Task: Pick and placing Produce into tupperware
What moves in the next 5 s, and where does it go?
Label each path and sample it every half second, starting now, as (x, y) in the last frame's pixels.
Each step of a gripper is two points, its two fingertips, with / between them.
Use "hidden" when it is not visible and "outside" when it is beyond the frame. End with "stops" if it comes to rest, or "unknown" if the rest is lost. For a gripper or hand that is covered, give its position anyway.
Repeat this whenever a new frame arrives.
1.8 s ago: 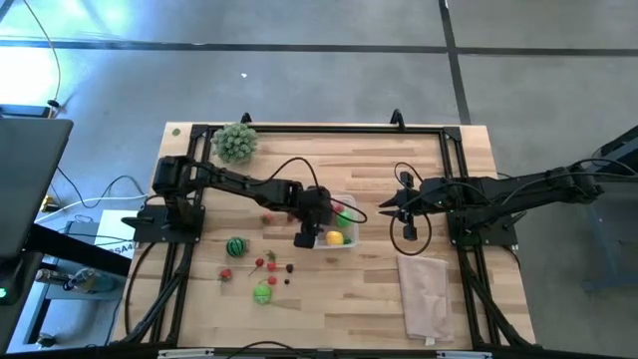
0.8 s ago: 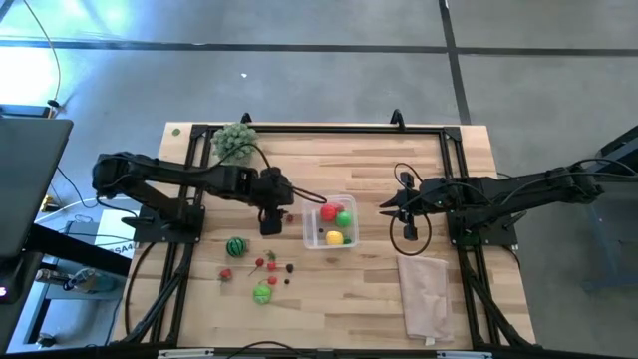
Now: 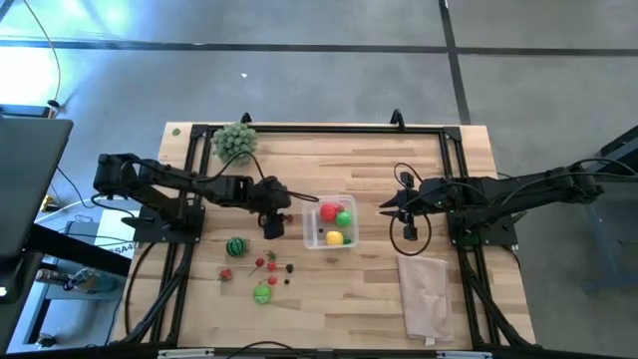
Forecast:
robot's left gripper: (289, 209)/(290, 218) (289, 213)/(291, 221) (289, 214)/(291, 223) (290, 213)/(291, 222) (290, 216)/(291, 219) (294, 219)/(295, 223) (294, 209)/(295, 213) (311, 208)/(311, 212) (319, 213)/(318, 217) (323, 219)/(323, 223) (321, 222)/(320, 227)

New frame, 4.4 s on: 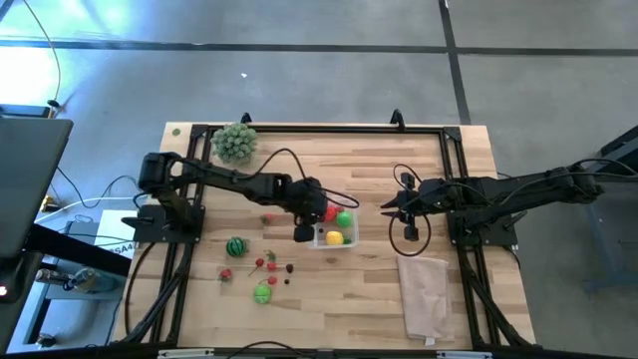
robot's left gripper: (323, 218)/(323, 221) (321, 222)/(321, 226) (321, 220)/(320, 229) (311, 213)/(310, 222) (270, 203)/(271, 212) (265, 210)/(267, 218) (265, 208)/(267, 216) (266, 210)/(269, 222) (266, 210)/(270, 225) (265, 210)/(268, 224) (266, 211)/(267, 221)

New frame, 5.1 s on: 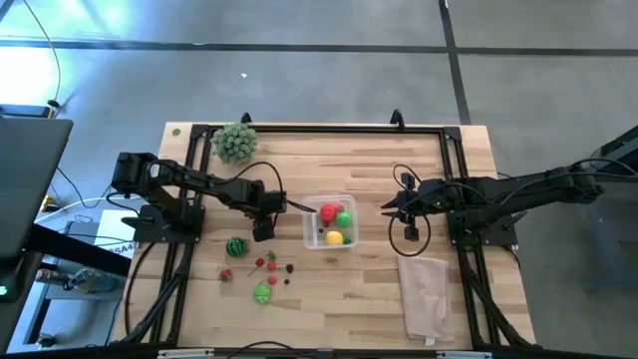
red toy strawberry: (268, 218) (276, 211) (284, 203) (308, 204) (319, 216) (325, 220) (322, 222) (319, 224) stops
robot's left gripper: (266, 211)/(267, 220) (268, 211)/(269, 220) (280, 205)/(281, 213) (312, 201)/(311, 211) (324, 215)/(322, 224) (324, 218)/(323, 226) (319, 219)/(318, 227) (319, 217)/(318, 229) (313, 216)/(312, 228) (284, 208)/(284, 221) (241, 223)/(242, 234)

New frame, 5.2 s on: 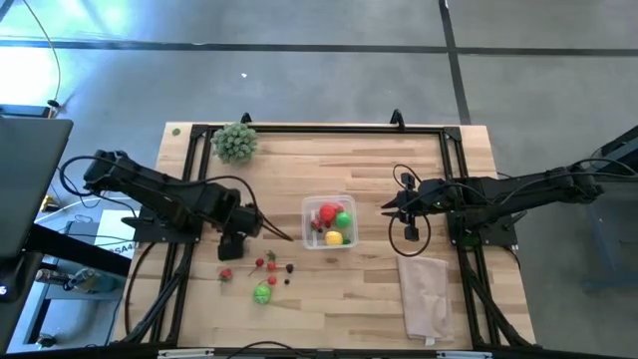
robot's left gripper: (238, 226)/(238, 238) (259, 237)/(258, 249) (243, 229)/(245, 240) (231, 213)/(236, 223) (230, 224)/(237, 230) (225, 237)/(234, 244) (229, 239)/(237, 245) (235, 239)/(243, 245) (230, 239)/(240, 243) (225, 247)/(237, 245) (229, 247)/(242, 242)

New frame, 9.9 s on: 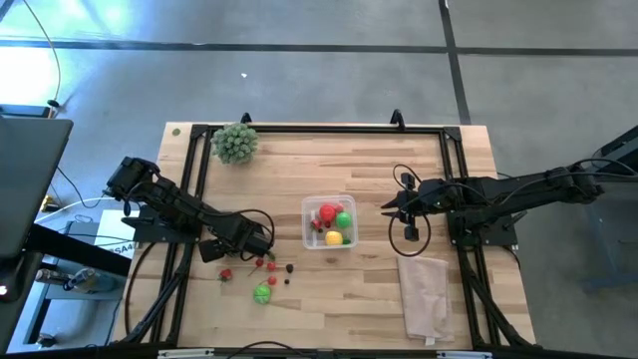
striped green toy watermelon: (236, 246) hidden hidden hidden hidden (273, 203) (314, 208) hidden hidden hidden hidden
robot's left gripper: (224, 252)/(241, 246) (223, 251)/(240, 245) (221, 250)/(238, 244) (221, 249)/(238, 243) (238, 225)/(256, 220) (271, 201)/(289, 201) (314, 206)/(330, 208) (318, 212)/(334, 216) (322, 209)/(335, 220) (324, 213)/(334, 229) (324, 213)/(334, 230)

